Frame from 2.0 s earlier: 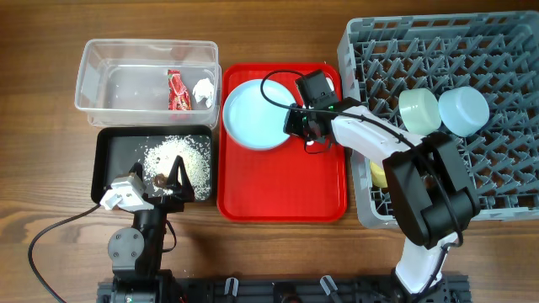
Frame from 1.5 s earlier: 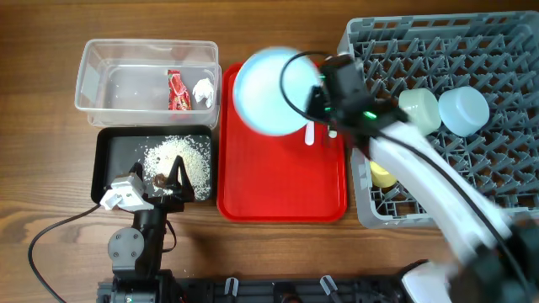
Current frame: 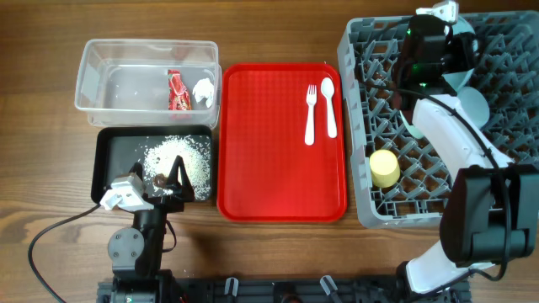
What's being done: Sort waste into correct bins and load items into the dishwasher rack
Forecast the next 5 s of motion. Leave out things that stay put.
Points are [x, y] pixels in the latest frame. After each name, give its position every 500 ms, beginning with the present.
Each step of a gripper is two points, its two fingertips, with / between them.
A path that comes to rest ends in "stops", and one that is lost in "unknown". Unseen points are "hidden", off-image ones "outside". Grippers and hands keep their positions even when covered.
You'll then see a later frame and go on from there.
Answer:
white plastic fork: [310, 114] [310, 114] [310, 115] [308, 116] [306, 117] [306, 117] [325, 108] [383, 84] [371, 100] [370, 101] [375, 104]
robot's right gripper: [466, 42]/[489, 37] [419, 34]/[462, 23] [299, 110]/[324, 106] [295, 110]/[321, 112] [300, 113]/[314, 113] [304, 122]/[307, 122] [315, 100]/[315, 100] [388, 80]/[389, 80] [342, 89]/[359, 85] [375, 75]/[376, 76] [397, 83]/[397, 83]

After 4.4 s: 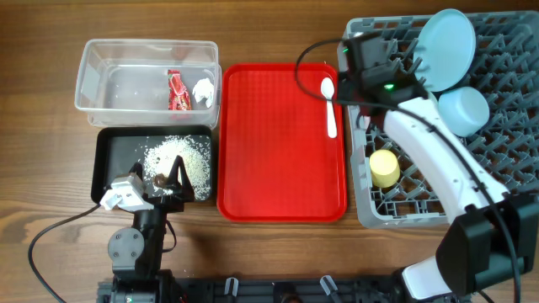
white plastic spoon: [329, 107] [329, 107] [329, 107] [329, 107] [329, 107] [325, 110] [319, 113] [336, 111] [352, 109] [365, 108] [365, 108]
robot's right gripper: [358, 81]/[362, 81] [401, 80]/[402, 80] [376, 73]/[376, 73] [317, 96]/[333, 93] [321, 94]/[341, 90] [321, 107]/[326, 106] [317, 105]/[318, 105] [364, 69]/[366, 69] [356, 79]/[380, 74] [348, 126]/[395, 107] [395, 146]/[453, 133]

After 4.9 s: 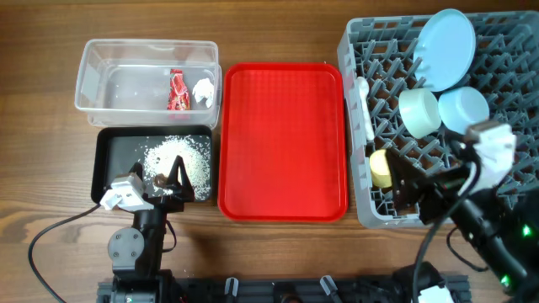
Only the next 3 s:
robot's right gripper: [388, 150]/[444, 133] [375, 156]/[423, 150] [367, 161]/[411, 155] [375, 156]/[419, 152] stops

